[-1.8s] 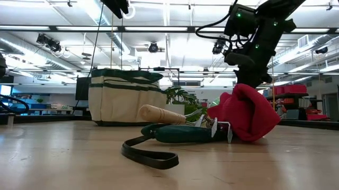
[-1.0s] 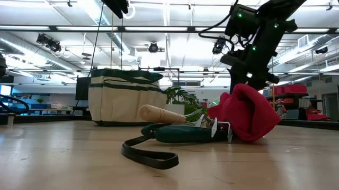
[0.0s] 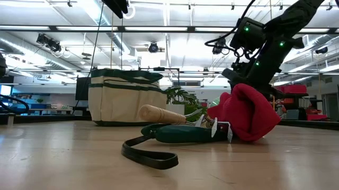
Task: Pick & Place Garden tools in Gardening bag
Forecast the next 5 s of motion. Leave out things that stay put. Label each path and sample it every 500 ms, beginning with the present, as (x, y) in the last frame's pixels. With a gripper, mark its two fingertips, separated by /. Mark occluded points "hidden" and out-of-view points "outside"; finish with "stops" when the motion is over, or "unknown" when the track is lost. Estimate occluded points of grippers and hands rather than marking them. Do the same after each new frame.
green spray bottle: (235, 111) (235, 111) (235, 111) (234, 110) (233, 109) (229, 89) (218, 48) (208, 27) (201, 17) (197, 9) (198, 16)
robot's left gripper: (122, 18)/(127, 14) (122, 18)/(127, 14) (122, 18)/(127, 14) (122, 18)/(127, 14) (122, 18)/(127, 14) (124, 18)/(128, 12) (124, 18)/(128, 12) (129, 16)/(134, 7) (144, 5)/outside (170, 8)/outside outside
robot's right gripper: (228, 111)/(243, 115) (226, 125)/(241, 128) (226, 126)/(240, 128) (229, 126)/(236, 127) (230, 127)/(237, 127) (238, 102)/(242, 101) (227, 55)/(227, 53) (220, 34)/(217, 28) (211, 18)/(207, 9) (210, 13)/(207, 4) (210, 20)/(207, 11)

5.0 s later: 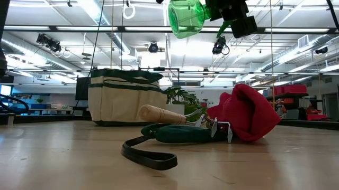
robot's left gripper: outside (194, 12)/outside (203, 20)/(207, 1) (206, 21)/outside (207, 18)/outside (207, 16)/outside (206, 16)/outside (207, 17)/outside (208, 22)/(211, 6) (213, 26)/(216, 8) (213, 23)/(213, 11)

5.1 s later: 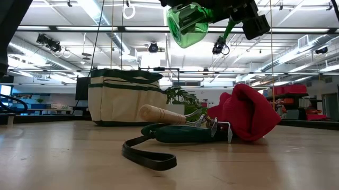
green spray bottle: (200, 22) (198, 23) (196, 25) (190, 24) (173, 23) (151, 7) (133, 17) (130, 31) (130, 49) (127, 55) (127, 54)
robot's left gripper: (212, 23)/(213, 11) (211, 25)/(212, 13) (207, 22)/(208, 11) (200, 27)/(201, 17) (182, 24)/(183, 16) (161, 2)/outside (141, 14)/(144, 10) (138, 23)/(140, 17) (135, 42)/(139, 38) (131, 49)/(135, 46) (131, 47)/(135, 43)
robot's right gripper: (211, 19)/(207, 9) (211, 20)/(207, 9) (213, 20)/(207, 4) (214, 22)/(208, 1) (217, 13)/outside (217, 16)/outside stops

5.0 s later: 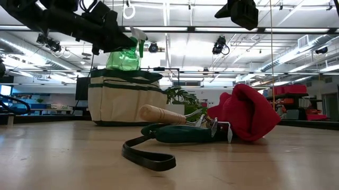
green spray bottle: (127, 54) (133, 57) (139, 67) (142, 75) hidden hidden hidden hidden hidden hidden hidden
robot's left gripper: (131, 47)/(135, 43) (137, 51)/(142, 48) (143, 58)/(147, 55) (146, 68)/(151, 65) (145, 70)/(153, 63) (151, 53)/(159, 45) (168, 54)/(176, 48) (168, 39)/(171, 17) (157, 59)/(166, 31) (147, 89)/(166, 61) (154, 124)/(178, 98)
robot's right gripper: (215, 17)/outside (215, 17)/outside (215, 17)/outside (215, 17)/outside (215, 17)/outside (215, 17)/outside (213, 28)/(212, 11) (214, 37)/(211, 23) (213, 33)/(212, 20) stops

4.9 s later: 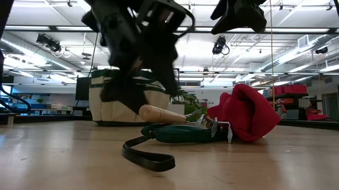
hand fork with light wooden handle: (174, 117) (174, 117) (174, 117) (178, 116) (181, 96) (161, 55) (138, 39) (127, 35) (129, 42) (130, 48) (130, 52)
red gardening gloves: (244, 113) (244, 113) (245, 113) (279, 116) (288, 117) stops
three-pronged metal hand rake: (215, 128) (215, 128) (215, 128) (238, 128) (247, 132) stops
robot's left gripper: (153, 120)/(176, 94) (159, 131)/(184, 106) (161, 129)/(180, 110) (166, 122)/(171, 116) (169, 110)/(174, 103) (153, 58)/(156, 53) (128, 40)/(131, 38) (111, 48)/(114, 47) (117, 48)/(120, 47) (124, 62)/(127, 61) (126, 63)/(128, 61)

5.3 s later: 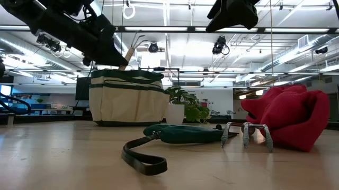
robot's left gripper: (125, 65)/(127, 63) (122, 71)/(125, 69) (131, 56)/(134, 52) (138, 20)/(137, 8) (135, 47)/(135, 32) (144, 66)/(146, 50) (159, 98)/(165, 87) (162, 120)/(170, 113) (158, 121)/(168, 111) (158, 129)/(168, 120) (165, 129)/(175, 119)

